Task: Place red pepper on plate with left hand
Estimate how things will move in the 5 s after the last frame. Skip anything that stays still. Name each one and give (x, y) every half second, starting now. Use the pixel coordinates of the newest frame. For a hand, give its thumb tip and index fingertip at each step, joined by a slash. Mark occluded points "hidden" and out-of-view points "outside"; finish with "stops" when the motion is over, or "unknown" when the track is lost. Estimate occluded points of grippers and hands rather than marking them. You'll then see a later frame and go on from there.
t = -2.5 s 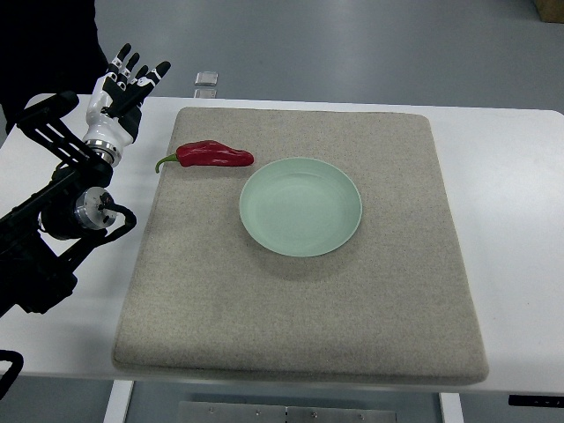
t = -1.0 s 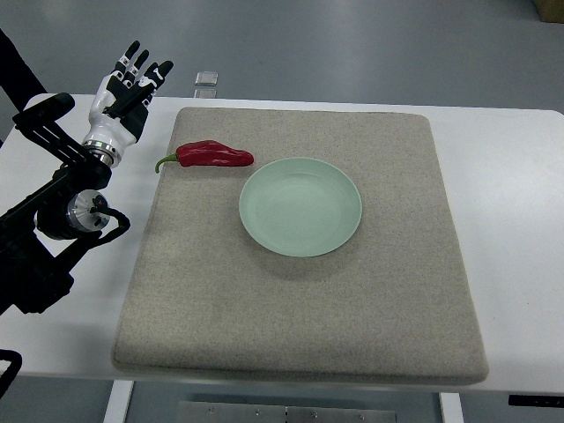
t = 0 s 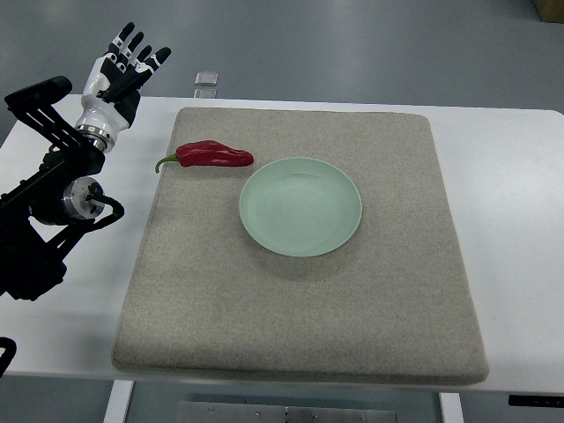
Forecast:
black and white robot hand: (168, 49)/(132, 24) (203, 76)/(174, 19) (218, 106)/(203, 28) (212, 136)/(217, 61) (207, 157)/(219, 89) (200, 162)/(213, 101) (204, 163)/(216, 115) (209, 163)/(221, 121) (210, 165)/(221, 127) (211, 165)/(221, 133) (212, 164)/(221, 138)

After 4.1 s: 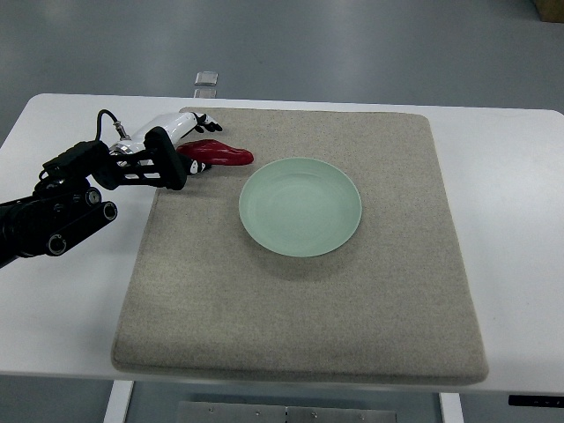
red pepper: (211, 153) (211, 154) (212, 154) (214, 156) (216, 149) (242, 153) (268, 156) (292, 165) (297, 181) (301, 193) (303, 192)
black and white robot hand: (211, 166)/(221, 129) (211, 165)/(221, 134) (212, 164)/(221, 139) (217, 163)/(223, 143) (218, 155)/(222, 136) (243, 159)/(251, 140) (269, 163)/(279, 144) (292, 172)/(305, 153) (297, 188)/(310, 170) (301, 199)/(314, 181) (298, 206)/(320, 172)

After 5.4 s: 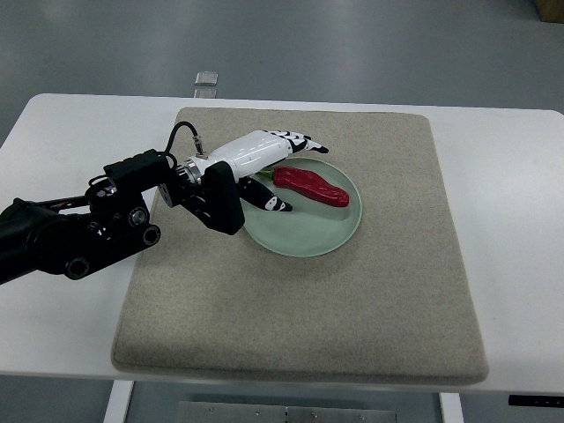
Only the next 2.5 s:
black and white robot hand: (292, 209)/(327, 151) (256, 144)/(258, 93) (220, 78)/(188, 36) (196, 55)/(154, 25) (179, 59)/(141, 44) (167, 63)/(131, 59)

